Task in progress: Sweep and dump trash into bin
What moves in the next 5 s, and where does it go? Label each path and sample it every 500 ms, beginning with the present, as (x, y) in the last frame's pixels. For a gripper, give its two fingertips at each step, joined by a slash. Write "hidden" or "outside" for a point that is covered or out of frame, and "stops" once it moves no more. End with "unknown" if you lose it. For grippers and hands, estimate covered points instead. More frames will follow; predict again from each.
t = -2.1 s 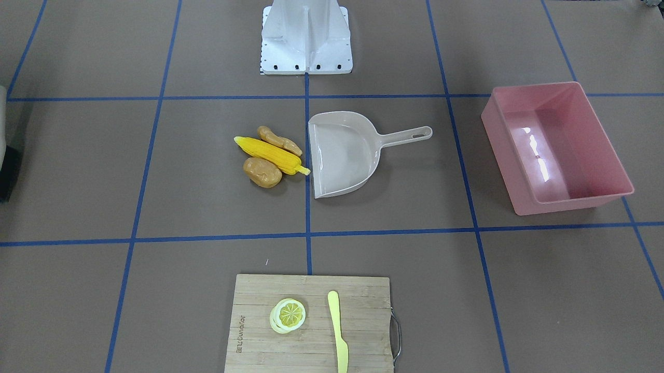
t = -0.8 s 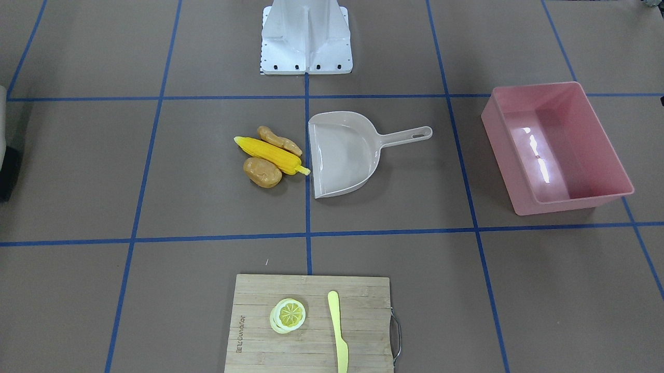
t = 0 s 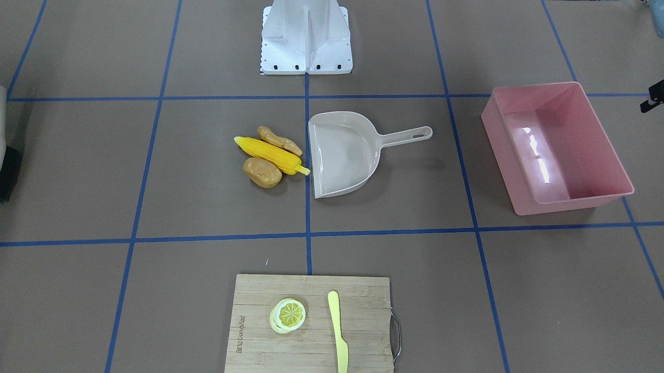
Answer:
robot's left gripper: outside/(638, 108) (620, 150)/(582, 133) (543, 170)/(507, 142) (489, 173)/(460, 137) (447, 162)/(426, 124) (433, 154)/(421, 119) (410, 147)/(404, 113) (388, 145)/(383, 114) (395, 148)/(389, 117) (399, 160)/(392, 131) (392, 158)/(384, 129)
robot's right gripper: outside outside outside outside outside outside outside (2, 113)/outside (0, 110)/outside (8, 108)/outside (14, 106)/outside

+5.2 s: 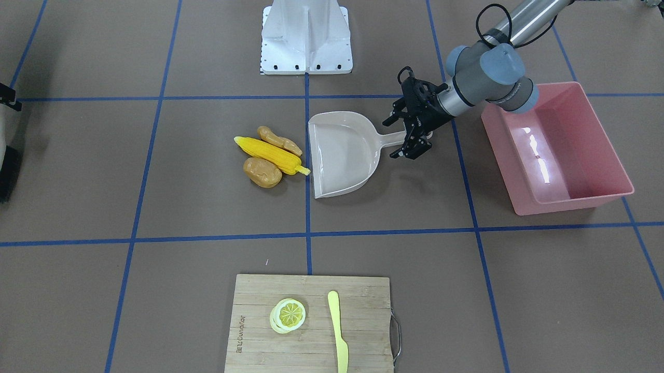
white brush with black bristles: (3, 151) (11, 151) (20, 151) (62, 148) (103, 144) (148, 139) (193, 133) (232, 127) (261, 119) (282, 118) (300, 119)
yellow corn cob: (272, 155) (272, 155) (272, 155) (272, 155) (272, 155) (272, 155) (272, 155) (277, 156) (292, 159) (309, 159) (327, 159)
brown potato: (262, 172) (262, 172) (262, 172) (262, 172) (262, 172) (262, 172) (262, 172) (265, 174) (272, 178) stops
tan ginger root: (279, 140) (279, 140) (279, 140) (279, 140) (279, 140) (279, 140) (279, 140) (283, 137) (293, 128) (300, 119) (306, 110)
robot's right gripper: (18, 107)/outside (12, 106)/(1, 108) (29, 105)/(20, 107) (68, 105)/(59, 107) (115, 100)/(106, 102) (166, 100)/(156, 101) (207, 94)/(198, 95) (234, 86)/(224, 87) (262, 82)/(252, 84) (285, 79)/(276, 80) (303, 78)/(293, 79)

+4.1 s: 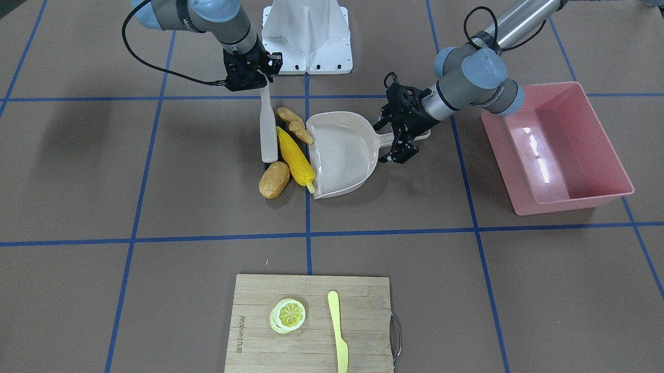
white brush with black bristles: (269, 117) (287, 118) (305, 119) (300, 128) (287, 140) (271, 152) (246, 166) (254, 166) (280, 159) (306, 151) (320, 146)
yellow corn cob: (296, 160) (314, 159) (332, 159) (337, 159) (339, 159) (340, 160) (340, 160) (342, 160) (345, 160) stops
brown potato: (274, 179) (274, 179) (274, 179) (274, 179) (274, 179) (274, 179) (274, 179) (285, 178) (302, 176) (318, 174) (321, 173)
tan ginger root: (296, 125) (302, 116) (308, 108) (311, 106) stops
robot's right gripper: (269, 81)/(260, 82) (291, 79)/(282, 80) (307, 77)/(298, 78) (323, 77)/(314, 78) (315, 85)/(305, 86) (267, 106)/(256, 106) (245, 122)/(235, 122) (262, 122)/(252, 123) (286, 108)/(276, 110) (311, 105)/(301, 106) (323, 99)/(313, 100)

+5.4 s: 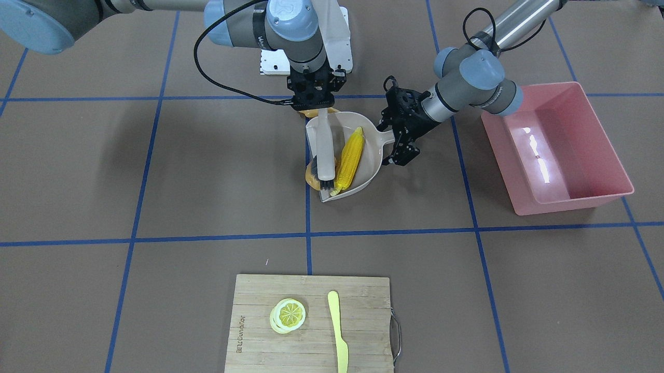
beige dustpan: (353, 151) (352, 152) (352, 152) (352, 152) (352, 152) (353, 151) (353, 150) (353, 150) (360, 145) (367, 141) (374, 138)
white brush with black bristles: (325, 143) (301, 148) (278, 152) (272, 152) (282, 148) (292, 144) (311, 138) (334, 131) (338, 127) (319, 135) (276, 154)
yellow corn cob: (349, 161) (346, 161) (344, 161) (343, 160) (343, 160) (343, 160) (344, 160) (345, 159) (353, 153) (359, 149) (363, 145)
brown potato: (317, 172) (315, 171) (312, 170) (310, 170) (309, 171) (308, 172) (317, 170) (311, 172) (288, 171) (274, 169) (271, 164)
robot's left gripper: (379, 166)/(371, 138) (379, 165)/(372, 138) (377, 163)/(372, 141) (375, 159)/(372, 147) (375, 158)/(373, 150) (376, 157)/(375, 153) (375, 154)/(375, 153) (376, 153)/(376, 152) (384, 150)/(384, 150) (393, 147)/(393, 146) (400, 146)/(400, 146)
robot's right gripper: (331, 96)/(321, 97) (343, 90)/(333, 91) (322, 95)/(311, 96) (248, 110)/(237, 111) (264, 113)/(254, 114) (287, 98)/(278, 100) (308, 89)/(298, 91) (332, 86)/(323, 88) (346, 73)/(335, 74) (320, 84)/(309, 85) (280, 101)/(269, 102)

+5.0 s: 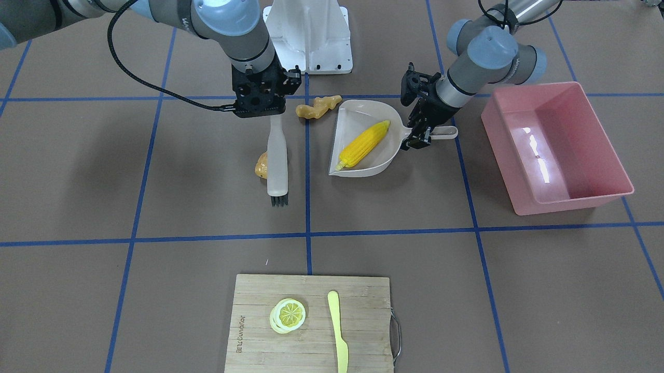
beige dustpan: (374, 138) (377, 136) (380, 135) (380, 138) (377, 145) (373, 154) (370, 162) stops
white brush with black bristles: (277, 154) (260, 153) (252, 149) (248, 144) (247, 140) (260, 138) (274, 137) (294, 136) (325, 136) (345, 132) (360, 127)
yellow corn cob: (363, 145) (368, 144) (371, 142) (369, 145) (366, 152) (362, 161) (357, 169) stops
brown potato: (271, 164) (272, 163) (273, 163) (273, 163) (274, 163) (285, 163) (296, 163) (314, 158) (344, 147) (355, 143) (359, 142)
robot's left gripper: (400, 147)/(400, 146) (405, 146)/(405, 145) (408, 147)/(408, 146) (407, 147)/(407, 147) (405, 154)/(405, 153) (402, 168)/(402, 168) (397, 177)/(397, 176) stops
robot's right gripper: (282, 100)/(271, 101) (262, 100)/(251, 101) (256, 96)/(245, 97) (244, 97)/(234, 98) (246, 91)/(236, 92) (256, 86)/(246, 87) (277, 88)/(267, 89) (303, 90)/(293, 90) (328, 87)/(318, 87) (349, 83)/(339, 83) (369, 76)/(359, 76)

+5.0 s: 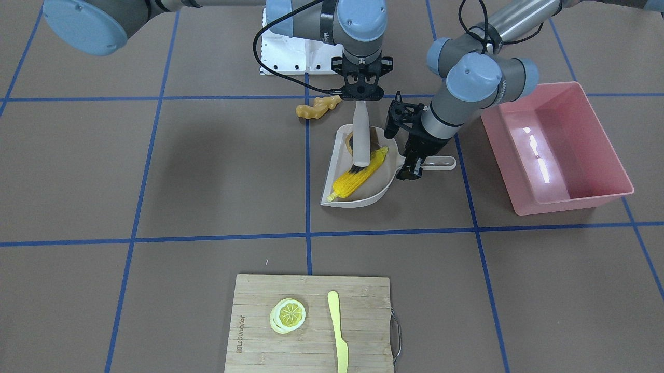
beige dustpan: (369, 166) (369, 165) (369, 163) (369, 161) (369, 158) (369, 154) (369, 150) (370, 147) (371, 147) (372, 146) (369, 139)
white brush with black bristles: (361, 127) (349, 117) (338, 107) (313, 103) (281, 105) (276, 103) (272, 100) (269, 96) (273, 82) (278, 68) (281, 67)
yellow corn cob: (359, 173) (359, 172) (359, 171) (359, 168) (359, 165) (359, 161) (359, 157) (359, 153) (361, 153) (362, 152) (359, 146)
brown potato: (359, 142) (359, 140) (360, 139) (360, 136) (359, 133) (361, 130) (362, 127) (363, 125) (363, 126) (363, 128) (361, 121)
robot's left gripper: (399, 176)/(399, 176) (399, 178)/(399, 177) (399, 175)/(399, 174) (398, 172)/(398, 171) (399, 169)/(399, 169) (399, 166)/(399, 166) (396, 163)/(396, 163) (398, 163)/(398, 162) stops
robot's right gripper: (368, 77)/(358, 77) (371, 68)/(360, 68) (357, 48)/(346, 48) (315, 53)/(305, 51) (302, 52)/(291, 49) (300, 46)/(290, 43) (291, 49)/(280, 46) (265, 34)/(254, 35) (237, 12)/(228, 17) (238, 19)/(230, 25) (246, 29)/(239, 35)

